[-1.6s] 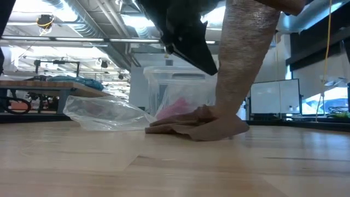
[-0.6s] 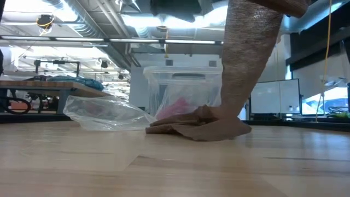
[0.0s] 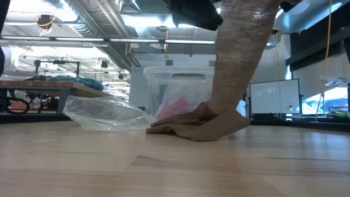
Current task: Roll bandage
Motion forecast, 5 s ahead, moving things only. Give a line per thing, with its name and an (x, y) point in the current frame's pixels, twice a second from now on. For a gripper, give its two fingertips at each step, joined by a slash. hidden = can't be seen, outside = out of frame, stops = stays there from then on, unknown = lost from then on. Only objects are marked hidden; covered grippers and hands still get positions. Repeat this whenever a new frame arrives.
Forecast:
brown elastic bandage: (234, 73) (232, 78) (230, 82) (232, 86) (234, 89) (242, 82) (249, 79) (254, 77) (255, 74) (254, 74) (252, 74)
robot's left gripper: (218, 28)/(222, 22) (240, 19)/(244, 15) (225, 46)/(225, 46) (230, 79)/(230, 79) (231, 110)/(231, 110) (232, 119)/(232, 118) (220, 78)/(229, 65) (220, 19)/(227, 10) (233, 0)/outside outside outside
robot's right gripper: outside outside outside outside outside outside (288, 10)/(286, 11) (286, 6)/(285, 7) outside outside outside

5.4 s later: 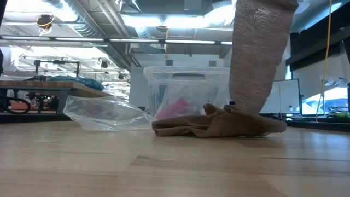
brown elastic bandage: (250, 73) (247, 73) (247, 72) (247, 72) (246, 73) (244, 76) (242, 79) (240, 82) (239, 85) (223, 112) (216, 126)
robot's left gripper: outside outside (224, 2)/outside outside outside outside outside outside (232, 9)/(232, 9) (227, 15)/(228, 15) (208, 42)/(215, 33)
robot's right gripper: outside outside outside outside outside outside outside outside outside (304, 1)/(292, 13) (298, 49)/(281, 57)

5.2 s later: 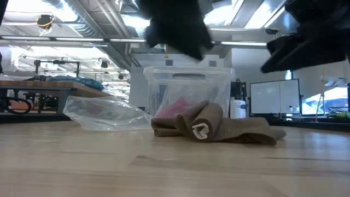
brown elastic bandage: (216, 126) (215, 125) (214, 124) (215, 125) (216, 127) (216, 111) (217, 85) (224, 75) (225, 74) (223, 75) (221, 78)
robot's left gripper: (202, 60)/(210, 51) (191, 122)/(203, 123) (151, 131)/(160, 136) (165, 98)/(174, 99) (176, 120)/(183, 127) (175, 128)/(180, 134) (187, 32)/(190, 27) outside outside stops
robot's right gripper: (277, 61)/(262, 65) (234, 97)/(226, 98) (259, 89)/(238, 95) (270, 73)/(250, 82) (272, 81)/(253, 90) (275, 75)/(256, 84) outside/(274, 3) outside outside outside outside

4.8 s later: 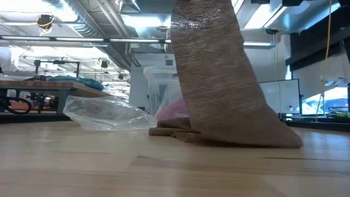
brown elastic bandage: (221, 78) (220, 78) (215, 79) (217, 79) (240, 74) (248, 57) (249, 51) (249, 53) (239, 67) (223, 64) (207, 42)
robot's left gripper: outside outside outside outside outside (206, 2)/outside (223, 53)/(234, 44) (244, 72)/(255, 64) (237, 103)/(238, 103) (227, 114)/(231, 115) (175, 113)/(177, 115)

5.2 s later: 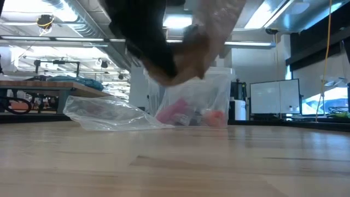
brown elastic bandage: (201, 34) (252, 44) (243, 56) (237, 63) (236, 64) (236, 62) (227, 61) (222, 61) (241, 70) (244, 73) (238, 69)
robot's left gripper: (173, 81)/(175, 77) (174, 63)/(181, 45) (231, 62)/(248, 51) (231, 93)/(246, 89) (202, 79)/(216, 80) (221, 100)/(231, 99) (205, 126)/(205, 126) (195, 138)/(197, 139) (172, 74)/(176, 69) outside outside

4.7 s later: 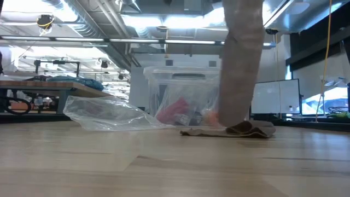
brown elastic bandage: (241, 70) (238, 69) (240, 72) (230, 74) (225, 69) (228, 55) (226, 41) (231, 36) (238, 39) (231, 47) (217, 55)
robot's left gripper: outside (222, 8)/outside (230, 26)/(240, 19) (228, 25)/(229, 25) outside outside outside outside (202, 6)/(210, 4) (206, 16)/(209, 13) outside
robot's right gripper: outside outside outside outside outside (271, 20)/(271, 20) outside outside outside stops

